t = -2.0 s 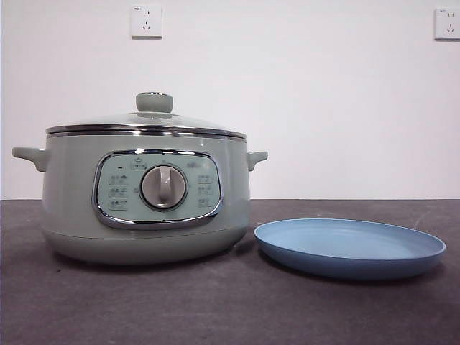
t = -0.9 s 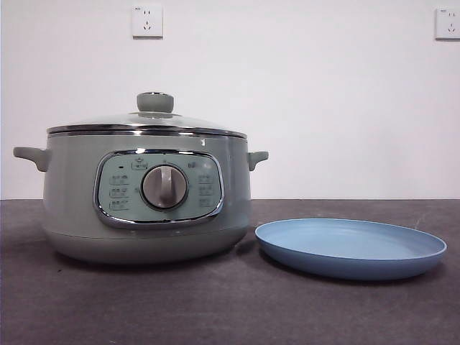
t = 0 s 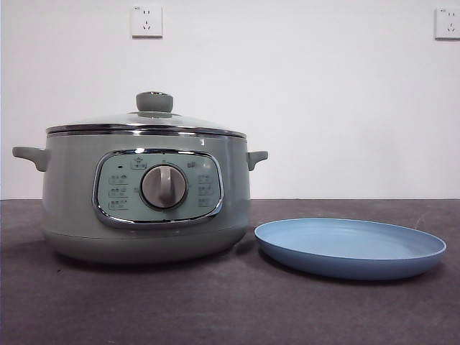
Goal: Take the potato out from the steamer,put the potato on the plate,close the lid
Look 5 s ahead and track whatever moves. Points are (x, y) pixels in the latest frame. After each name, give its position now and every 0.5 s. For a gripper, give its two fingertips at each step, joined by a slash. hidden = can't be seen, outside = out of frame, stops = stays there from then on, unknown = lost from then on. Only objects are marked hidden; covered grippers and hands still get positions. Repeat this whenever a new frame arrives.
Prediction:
glass lid with knob: (147, 120) (147, 120) (147, 120) (147, 120) (148, 73) hidden hidden hidden hidden hidden hidden
left gripper: outside (132, 65)/(180, 49) (130, 115)/(177, 113) (137, 113)/(173, 112) (137, 56)/(170, 58) outside outside outside outside outside outside
right gripper: outside outside outside outside outside outside outside (103, 106)/(174, 125) (105, 156)/(177, 168) (126, 168)/(176, 173) outside

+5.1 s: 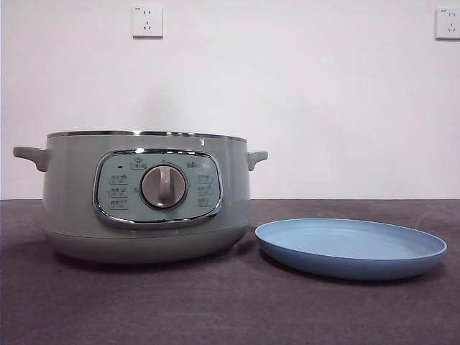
glass lid with knob: hidden hidden hidden hidden hidden hidden hidden (139, 43) (150, 100) (150, 118) (147, 120)
orange-brown potato: hidden hidden (362, 70) (368, 201) (369, 226) (365, 229) (362, 230) stops
left gripper: outside outside outside outside outside outside outside outside (142, 82)/(175, 83) (142, 111)/(174, 109) (134, 113)/(170, 112)
right gripper: outside outside (331, 70)/(366, 65) (333, 200)/(373, 194) (335, 222)/(374, 217) (333, 160)/(377, 161) (330, 106)/(378, 113) outside outside outside outside

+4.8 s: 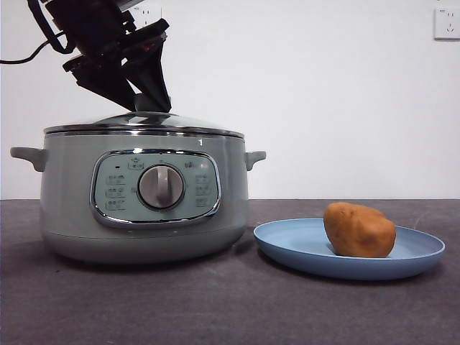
left gripper: (137, 112)/(169, 112) (128, 116)/(172, 112) outside outside outside outside outside outside outside outside outside

